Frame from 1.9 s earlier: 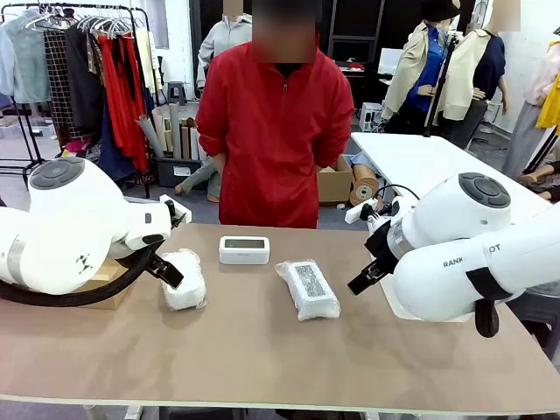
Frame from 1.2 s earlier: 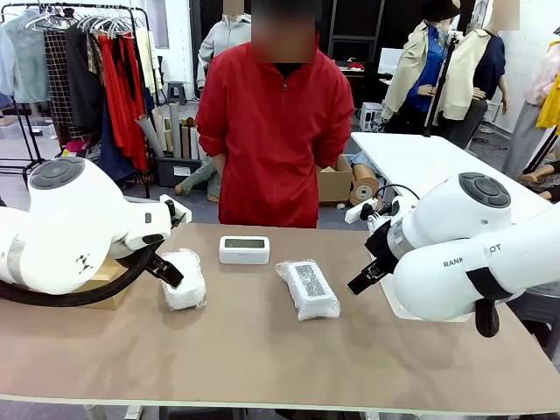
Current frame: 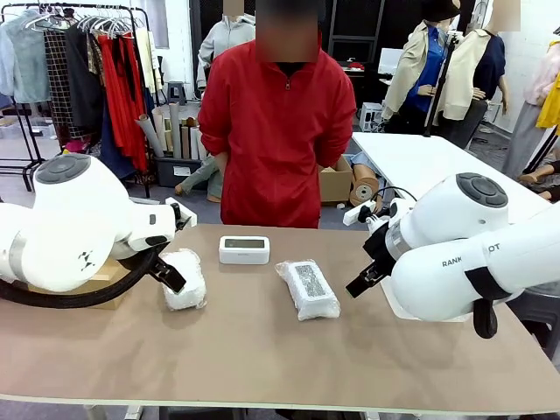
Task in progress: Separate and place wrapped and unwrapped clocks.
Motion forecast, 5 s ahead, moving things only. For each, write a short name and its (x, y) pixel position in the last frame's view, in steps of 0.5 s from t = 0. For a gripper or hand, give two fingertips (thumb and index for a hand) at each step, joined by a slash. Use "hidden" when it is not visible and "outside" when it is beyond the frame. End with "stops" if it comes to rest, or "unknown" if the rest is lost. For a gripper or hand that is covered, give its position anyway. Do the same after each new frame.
robot's left gripper: (179, 290)/(151, 270) (181, 289)/(160, 268) (168, 265)/(166, 240) (160, 255)/(170, 225) (160, 256)/(170, 226) (156, 255)/(166, 226) (139, 235)/(149, 210) (124, 209)/(135, 185) (126, 192)/(137, 170) stops
robot's right gripper: (376, 274)/(350, 294) (362, 288)/(338, 309) (350, 272)/(340, 295) (352, 241)/(353, 264) (349, 229)/(350, 252) (357, 223)/(371, 247) (382, 193)/(400, 217) (392, 163)/(407, 184) (407, 157)/(419, 176) (412, 161)/(424, 179) (411, 164)/(423, 181)

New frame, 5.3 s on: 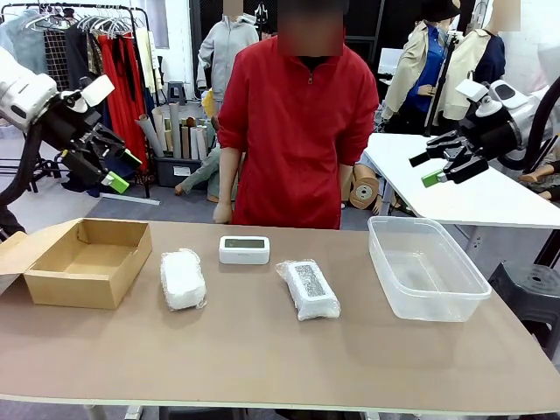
hand on the left: (229, 222)/(220, 228) (221, 217)/(210, 227) (213, 211)/(200, 227) (208, 215)/(193, 233) (208, 219)/(192, 238) (207, 217)/(191, 236) (206, 215)/(189, 233) stops
robot's left gripper: (125, 188)/(139, 166) (125, 187)/(138, 166) (125, 187)/(138, 166) (125, 187)/(138, 166) (125, 187)/(138, 166) (125, 187)/(138, 166) (126, 188)/(139, 167) (153, 198)/(152, 182) (180, 209)/(161, 191) (183, 211)/(164, 194) (189, 212)/(164, 200)

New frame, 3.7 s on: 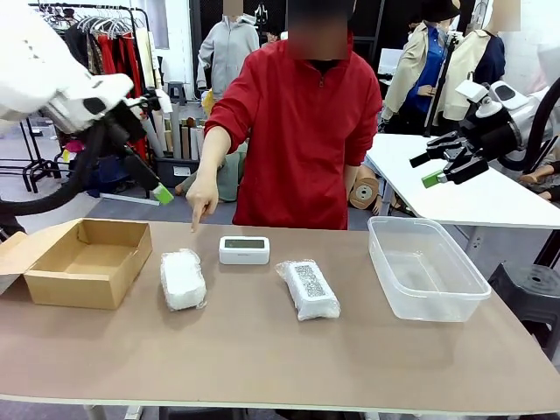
robot's left gripper: (168, 200)/(158, 184) (185, 213)/(165, 196) (183, 210)/(163, 193) (197, 216)/(166, 209) (195, 239)/(157, 238) (198, 254)/(159, 259) (199, 256)/(161, 261) (196, 271)/(157, 276) (202, 279)/(164, 285) (200, 276)/(163, 284) (200, 280)/(169, 287)

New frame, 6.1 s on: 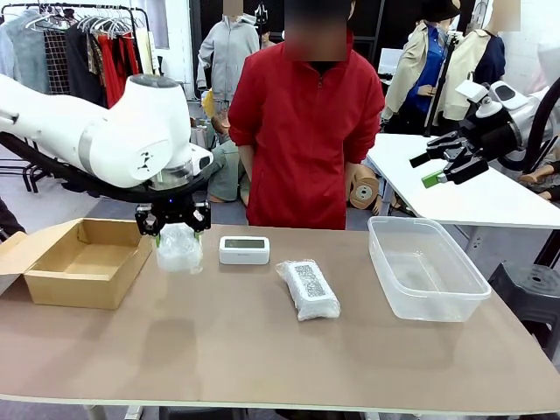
white bubble-wrapped clock: (179, 244) (180, 223) (185, 211) (188, 209) (196, 201) (201, 194) (202, 194) (202, 194) (190, 196) (146, 202) (112, 209)
robot's left gripper: (196, 242)/(162, 245) (197, 220)/(162, 220) (202, 207)/(167, 207) (203, 208)/(168, 207) (210, 204)/(174, 201) (221, 191)/(186, 187) (221, 193)/(186, 189) (221, 193)/(186, 189) (213, 196)/(179, 190) (162, 202)/(129, 196) (125, 210)/(91, 208)

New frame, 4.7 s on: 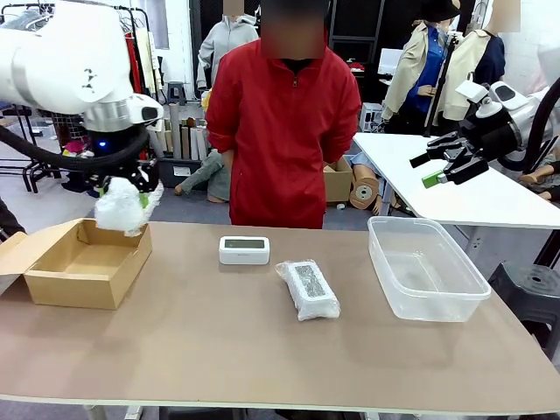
white bubble-wrapped clock: (126, 205) (110, 211) (109, 213) (102, 217) (87, 227) (78, 241) (78, 248) (80, 253) (81, 257) stops
robot's left gripper: (142, 205)/(109, 200) (123, 212)/(88, 210) (125, 213)/(90, 211) (119, 212)/(86, 209) (99, 230)/(68, 222) (91, 248)/(61, 240) (93, 250)/(62, 241) (95, 259)/(65, 251) (95, 263)/(65, 254) stops

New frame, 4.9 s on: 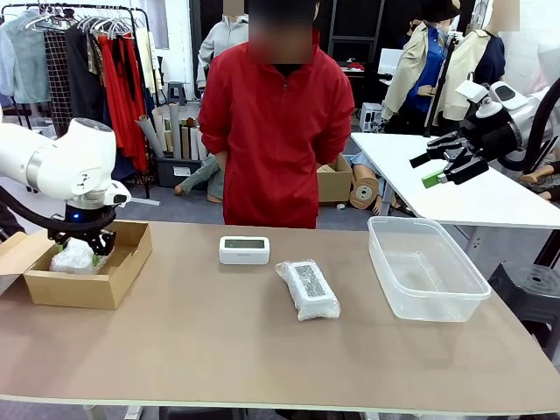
robot's left gripper: (92, 265)/(63, 256) (88, 264)/(60, 254) (92, 261)/(56, 249) (92, 254)/(57, 242) (92, 248)/(56, 236) (92, 251)/(56, 238) (92, 251)/(57, 238) (108, 232)/(86, 216) (130, 210)/(127, 193) (132, 199)/(146, 183) (135, 199)/(148, 183)

